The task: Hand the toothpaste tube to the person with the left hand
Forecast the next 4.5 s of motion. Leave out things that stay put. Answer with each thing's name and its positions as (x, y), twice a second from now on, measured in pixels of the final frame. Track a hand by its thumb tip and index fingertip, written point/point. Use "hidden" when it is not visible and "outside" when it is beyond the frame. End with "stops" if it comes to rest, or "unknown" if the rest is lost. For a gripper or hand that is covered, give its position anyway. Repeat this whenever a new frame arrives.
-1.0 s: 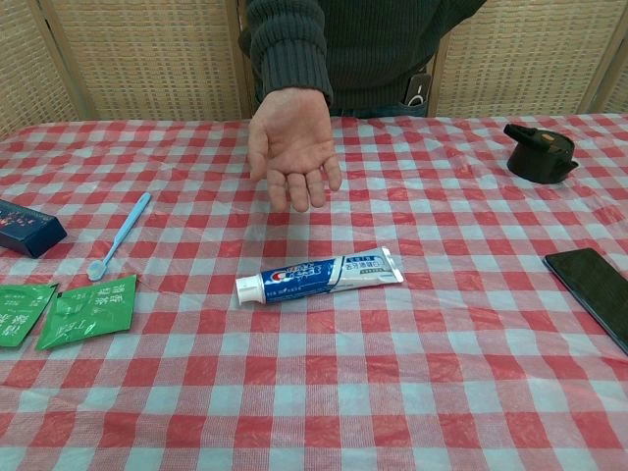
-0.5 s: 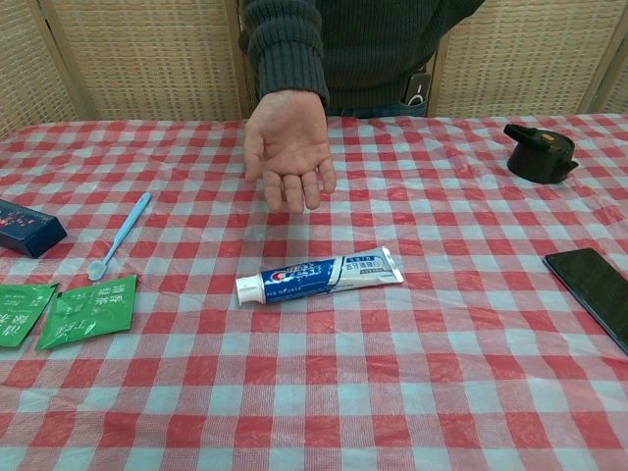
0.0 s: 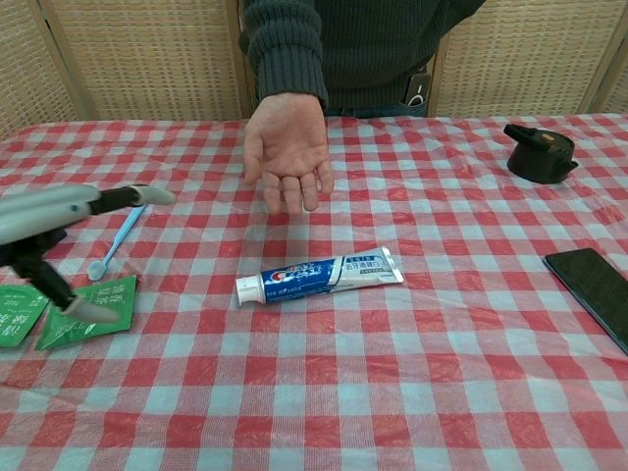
blue and white toothpaste tube: (320, 276) (320, 276) (320, 276) (313, 274) (289, 267) (226, 291) (237, 165) (246, 99) (253, 136) (263, 151)
left five-fingered robot hand: (118, 317)/(174, 199) (250, 310)/(286, 226) (285, 318)/(309, 259) (279, 295)/(294, 260) (253, 286)/(270, 251) (187, 288)/(220, 259) (198, 156)/(230, 123) (210, 96)/(224, 65) (216, 131)/(220, 91) (205, 127)/(186, 27)
human hand on the right: (249, 184)/(274, 214) (254, 184)/(279, 213) (256, 181)/(281, 210) (255, 177)/(280, 207) (253, 179)/(279, 206) (244, 181)/(271, 209) (238, 177)/(266, 205) (236, 173)/(261, 199) (239, 170)/(258, 192) (241, 161)/(263, 188)

